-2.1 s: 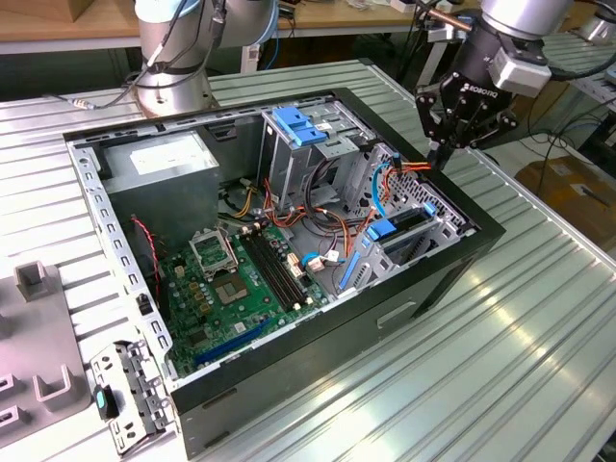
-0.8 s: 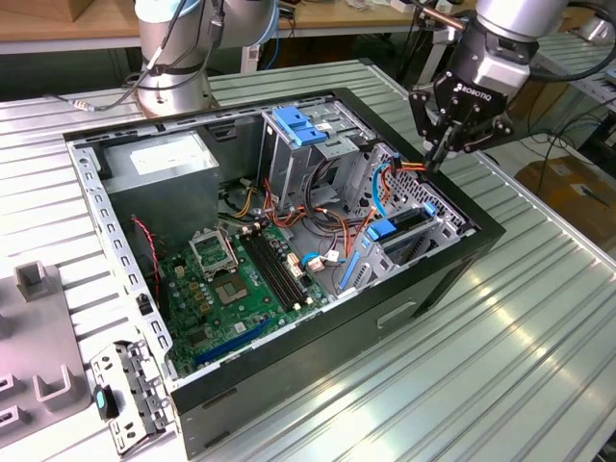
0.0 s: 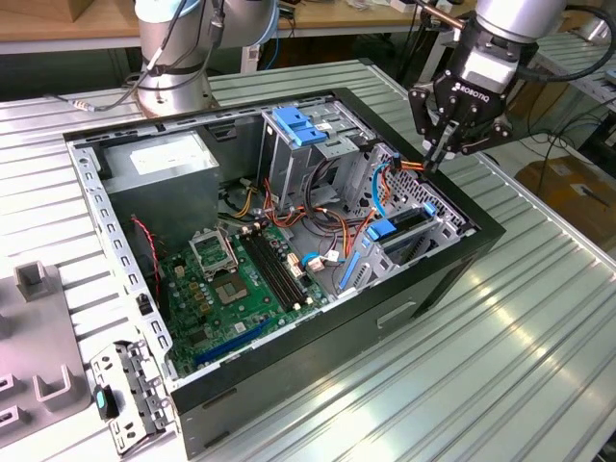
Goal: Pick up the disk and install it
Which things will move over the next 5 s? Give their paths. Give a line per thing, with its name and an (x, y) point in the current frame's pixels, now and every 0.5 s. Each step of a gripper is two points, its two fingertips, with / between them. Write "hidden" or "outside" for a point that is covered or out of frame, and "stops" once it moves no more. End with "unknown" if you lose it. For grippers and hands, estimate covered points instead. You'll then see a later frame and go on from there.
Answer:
gripper: (428, 162)/(433, 164) (428, 162)/(433, 165) (423, 164)/(428, 167) (423, 164)/(427, 167) (420, 166)/(424, 169) (420, 168)/(424, 171) (423, 175)/(427, 179) (421, 179)/(426, 183) (418, 182)/(422, 186) stops

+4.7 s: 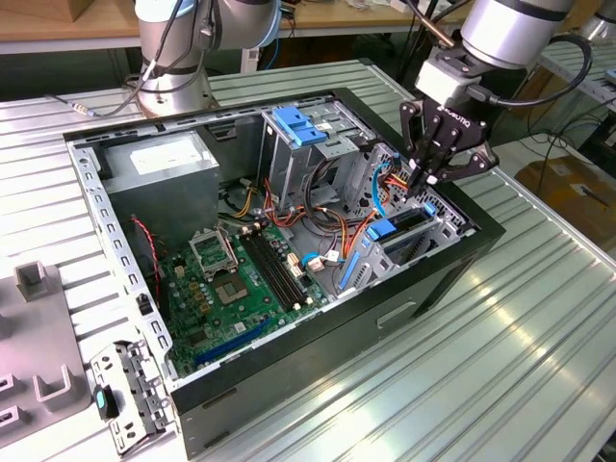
gripper: (416, 184)/(420, 188) (416, 185)/(420, 189) (415, 187)/(419, 190) (416, 188)/(419, 191) (416, 190)/(420, 194) (417, 193)/(421, 196) (417, 193)/(420, 197) (418, 195)/(422, 199) stops

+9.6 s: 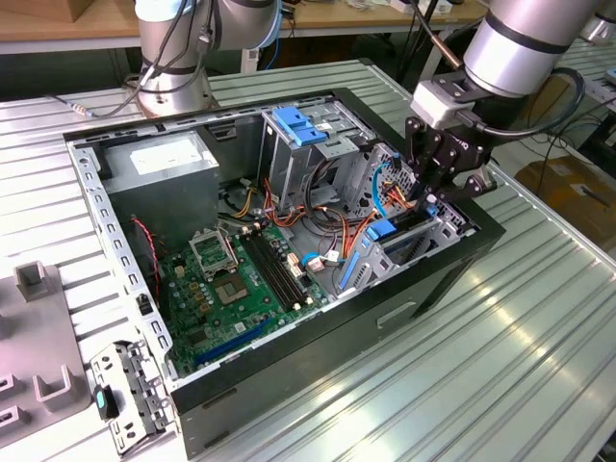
gripper: (416, 197)/(423, 205) (420, 201)/(420, 201) (420, 201)/(420, 201) (420, 200)/(420, 201) (420, 200)/(420, 201) (417, 201)/(417, 202) (413, 203)/(414, 203) (413, 203)/(414, 203) (418, 193)/(418, 193) (422, 181)/(423, 182) (413, 172)/(413, 173)

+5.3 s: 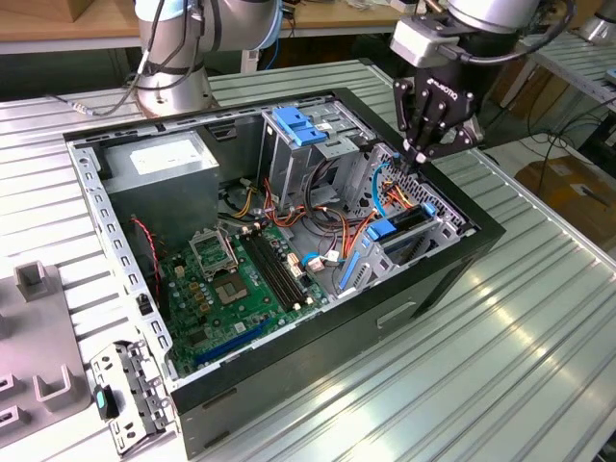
gripper: (411, 168)/(411, 168) (405, 159)/(405, 159) (397, 151)/(397, 151) (394, 148)/(394, 148) (391, 150)/(392, 151) (392, 153)/(400, 158) (394, 153)/(405, 160) (394, 152)/(405, 158) (392, 150)/(403, 156) (390, 153)/(400, 159) (388, 158)/(399, 164)

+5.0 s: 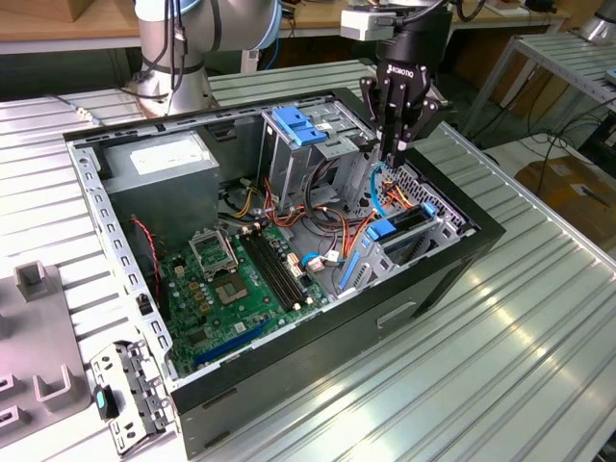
blue SATA data cable: (376, 184) (375, 184) (377, 187) (377, 188) (377, 188) (376, 191) (375, 194) (376, 195) (377, 196) stops
gripper: (388, 158)/(399, 164) (392, 161)/(396, 162) (397, 165)/(400, 167) (396, 169)/(399, 171) (398, 169)/(401, 171) (393, 175)/(397, 177) (394, 183)/(397, 185) (395, 186)/(398, 189) (398, 190)/(401, 193) (402, 195)/(405, 198) (406, 199)/(410, 202)

